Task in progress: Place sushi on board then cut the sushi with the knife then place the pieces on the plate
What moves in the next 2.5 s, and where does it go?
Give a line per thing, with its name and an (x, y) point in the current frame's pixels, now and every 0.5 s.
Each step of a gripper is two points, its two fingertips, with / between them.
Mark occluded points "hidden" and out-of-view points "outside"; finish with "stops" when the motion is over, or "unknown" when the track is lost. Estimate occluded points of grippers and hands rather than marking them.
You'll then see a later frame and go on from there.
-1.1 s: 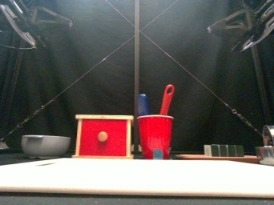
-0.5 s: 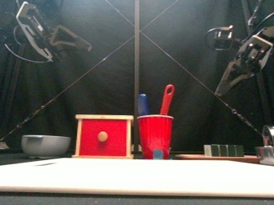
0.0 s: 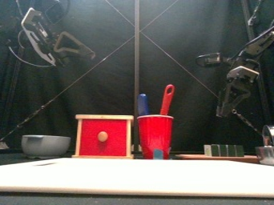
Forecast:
green toy sushi roll: (224, 151) (224, 151) (224, 151) (221, 143) (217, 129) (212, 115)
robot's left gripper: (84, 50)/(84, 49) (84, 50)/(84, 50) (84, 52)/(84, 51) (83, 52)/(83, 52) (83, 53)/(83, 53) (80, 57)/(80, 57)
robot's right gripper: (221, 108)/(217, 110) (224, 132)/(216, 131) (223, 149)/(216, 147) (215, 131)/(214, 134) (209, 103)/(217, 113) (203, 99)/(220, 111)

